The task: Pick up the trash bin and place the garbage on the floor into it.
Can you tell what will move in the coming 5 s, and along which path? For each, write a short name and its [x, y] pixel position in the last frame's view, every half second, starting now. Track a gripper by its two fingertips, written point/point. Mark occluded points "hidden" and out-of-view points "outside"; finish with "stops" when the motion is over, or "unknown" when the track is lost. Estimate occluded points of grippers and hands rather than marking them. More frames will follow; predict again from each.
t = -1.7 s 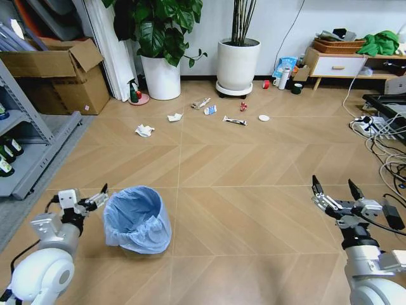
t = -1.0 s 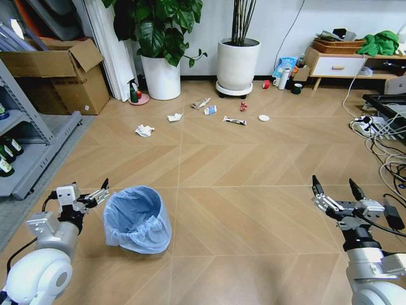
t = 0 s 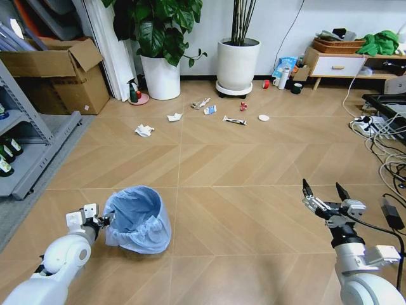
trash bin with blue liner: [138, 220] [138, 222] [131, 216] [119, 202] [121, 207] stops
crumpled white paper: [145, 130] [145, 130] [145, 130] [146, 131] [151, 134] [155, 142] [163, 157] [171, 172] [179, 189] [192, 215] [204, 241]
folded white tissue: [175, 118] [175, 118] [175, 118] [176, 118] [181, 120] [186, 127] [195, 138] [205, 151] [215, 165] [229, 184] [244, 204]
small blue and white carton: [210, 110] [210, 110] [210, 110] [211, 110] [217, 112] [223, 119] [234, 129] [246, 140] [259, 153] [276, 169] [292, 186]
robot's left gripper: [98, 215]/[113, 212] [109, 214]/[112, 214] [107, 210]/[107, 210] [85, 192]/[85, 192] [88, 197]/[88, 197] stops
robot's right gripper: [334, 184]/[306, 181] [332, 184]/[304, 181] [338, 185]/[309, 183] [329, 191]/[301, 190] [326, 191]/[299, 190] stops

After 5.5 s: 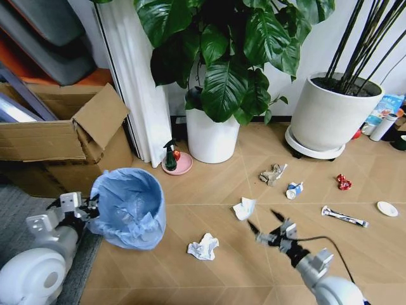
trash bin with blue liner: [128, 208] [138, 217] [133, 214] [131, 213] [130, 211] [131, 210] [137, 211] [145, 214] [150, 217] stops
crumpled white paper: [203, 247] [202, 248] [202, 248] [202, 248] [203, 248] [207, 245] [208, 233] [200, 208] [185, 190] [158, 202] [154, 212]
robot's left gripper: [95, 196]/[95, 196] [108, 202]/[108, 202] [102, 200]/[102, 200] [101, 199]/[101, 199] [100, 198]/[100, 198] [100, 197]/[100, 197] [108, 196]/[108, 196] [122, 199]/[122, 199] stops
robot's right gripper: [271, 207]/[251, 217] [243, 240]/[229, 254] [218, 241]/[206, 259] [199, 243]/[188, 259] [195, 247]/[190, 253] [197, 247]/[197, 247] [204, 236]/[204, 236] [217, 183]/[217, 183] [186, 185]/[186, 185] [146, 200]/[146, 200] [153, 195]/[148, 206]

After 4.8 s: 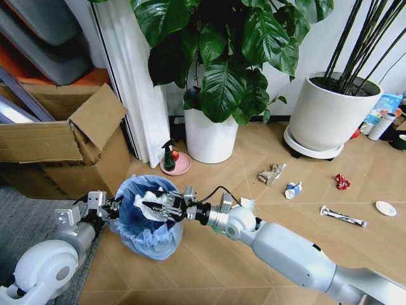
trash bin with blue liner: [149, 217] [148, 216] [143, 214] [141, 213] [142, 212] [144, 213] [146, 214] [147, 214] stops
crumpled white paper: [154, 206] [154, 222] [150, 220] [148, 218] [150, 218] [152, 219] [153, 220] stops
folded white tissue: [243, 210] [243, 210] [243, 210] [243, 210] [243, 210] [242, 210] [239, 213] [236, 216] [232, 220] [229, 225] [224, 232]
small blue and white carton: [293, 191] [293, 191] [294, 191] [294, 191] [293, 191] [292, 191] [290, 194] [288, 197] [285, 200] [284, 203] [280, 209]
robot's left gripper: [121, 198]/[121, 198] [121, 198]/[121, 198] [118, 199]/[118, 199] [110, 197]/[110, 197] [111, 198]/[112, 198] [114, 199]/[114, 199] [115, 199]/[115, 199] [115, 199]/[116, 199] stops
robot's right gripper: [149, 196]/[146, 203] [163, 186]/[155, 205] [205, 163]/[190, 177] [260, 170]/[242, 178] [302, 191]/[280, 196] [301, 196]/[279, 200] stops

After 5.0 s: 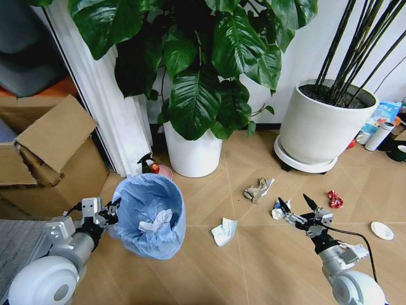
trash bin with blue liner: [149, 216] [151, 217] [152, 219] [151, 220] [149, 218] [148, 217] [147, 216] [146, 217] [148, 221] [157, 223] [168, 218]
crumpled white paper: [156, 221] [157, 222] [157, 224] [156, 226] [155, 225] [154, 224] [154, 223] [153, 223] [154, 227] [162, 229] [173, 225]
folded white tissue: [224, 232] [217, 241] [214, 245] [214, 245] [214, 245] [214, 245] [214, 245] [218, 245] [226, 228] [222, 198] [198, 186]
small blue and white carton: [280, 209] [276, 216] [275, 220] stops
robot's left gripper: [118, 201]/[118, 201] [120, 202]/[120, 202] [120, 203]/[120, 203] [121, 204]/[121, 204] [119, 203]/[119, 203] [117, 201]/[117, 201] [117, 200]/[117, 200] [116, 201]/[116, 201] [117, 204]/[117, 204] [135, 206]/[135, 206] [142, 197]/[142, 197]
robot's right gripper: [302, 195]/[281, 199] [299, 197]/[279, 201] [274, 216]/[256, 221] [237, 232]/[221, 236] [235, 236]/[218, 239] [229, 237]/[213, 239] [226, 239]/[219, 240] [222, 240]/[222, 240] [237, 222]/[237, 222] [230, 176]/[230, 176] [203, 172]/[203, 172]

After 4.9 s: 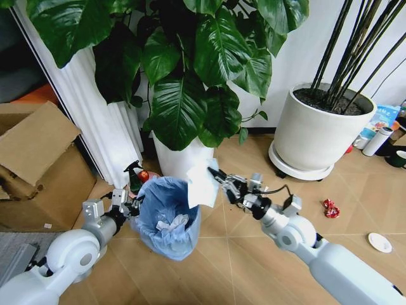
folded white tissue: [203, 184] [179, 195] [181, 207] [183, 207] [184, 207] [183, 207] [181, 208] [179, 207] stops
robot's right gripper: [209, 170]/[209, 170] [184, 181]/[184, 181] [189, 179]/[183, 189] [218, 176]/[204, 188] [267, 188]/[250, 193] [296, 214]/[277, 211] [284, 223]/[266, 214] [284, 224]/[267, 215] [281, 223]/[264, 214] [279, 220]/[263, 212] [275, 217]/[269, 213]

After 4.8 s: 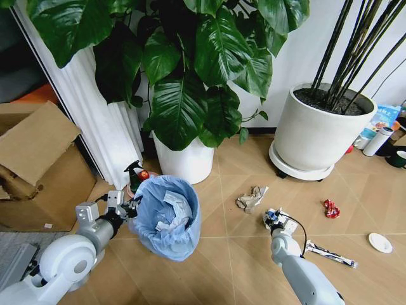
small blue and white carton: [273, 219] [268, 207] [263, 196] [240, 183] [198, 179] [173, 196] [169, 218] stops
robot's right gripper: [276, 218]/[266, 212] [274, 217]/[272, 216] [279, 212]/[279, 212] [246, 178]/[246, 178] [203, 182]/[203, 182] [179, 192]/[179, 192] [183, 184]/[180, 194] [212, 175]/[202, 189] [242, 177]/[228, 186] [289, 200]/[272, 208] [320, 214]/[299, 216]

